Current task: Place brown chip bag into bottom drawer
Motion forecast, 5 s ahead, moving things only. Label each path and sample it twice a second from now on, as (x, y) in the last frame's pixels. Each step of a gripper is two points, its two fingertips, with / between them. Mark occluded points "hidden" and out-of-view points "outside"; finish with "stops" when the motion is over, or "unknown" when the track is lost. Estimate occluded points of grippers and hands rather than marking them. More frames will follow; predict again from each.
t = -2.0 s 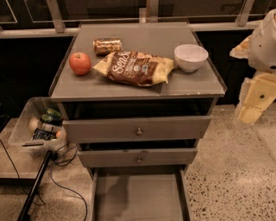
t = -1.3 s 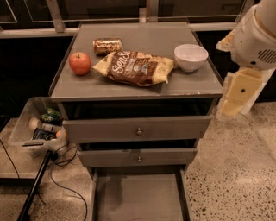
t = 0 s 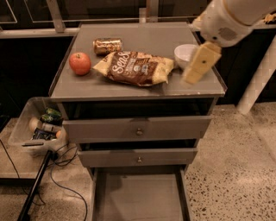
robot gripper: (186, 85)/(191, 27) (161, 83)/(168, 27) (136, 82)/(146, 26) (136, 83)/(147, 33) (136, 82)/(148, 37) (135, 85)/(147, 41) (133, 91)/(144, 49) (133, 93)/(144, 52) (133, 92)/(142, 56) (135, 83)/(139, 64) (135, 78)/(138, 68)

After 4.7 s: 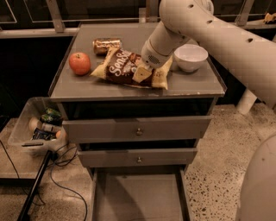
brown chip bag: (133, 69) (133, 68) (133, 68) (135, 70) (144, 77) (153, 86) (163, 95) (165, 109) (161, 121) (152, 139) (142, 164)
robot gripper: (135, 80)/(138, 67) (135, 77)/(137, 69) (135, 77)/(137, 69) (138, 77)/(141, 70) (149, 77)/(151, 70) (161, 78)/(163, 71) (171, 86)/(174, 79) (173, 100)/(176, 92) (170, 112)/(173, 104) (162, 130)/(165, 122) (151, 156)/(153, 149)

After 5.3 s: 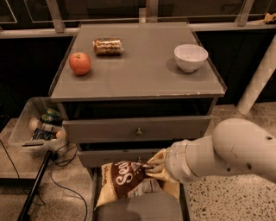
brown chip bag: (138, 180) (139, 180) (140, 179) (142, 178) (143, 181) (145, 185) (146, 189) (144, 191) (142, 196) (143, 197) (144, 198)
robot gripper: (146, 173)/(147, 166) (146, 174)/(147, 168) (147, 174)/(148, 168) (149, 174)/(150, 168) (149, 177)/(150, 171) (150, 180)/(151, 175) (151, 184)/(152, 180) (150, 187)/(151, 182) (147, 193)/(148, 188) (147, 194)/(148, 190) (147, 196)/(148, 192)

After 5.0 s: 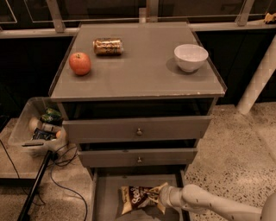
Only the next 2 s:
robot gripper: (147, 196)/(148, 192) (150, 196)/(150, 191) (151, 196)/(151, 191) (151, 197)/(152, 189) (152, 203)/(153, 184)

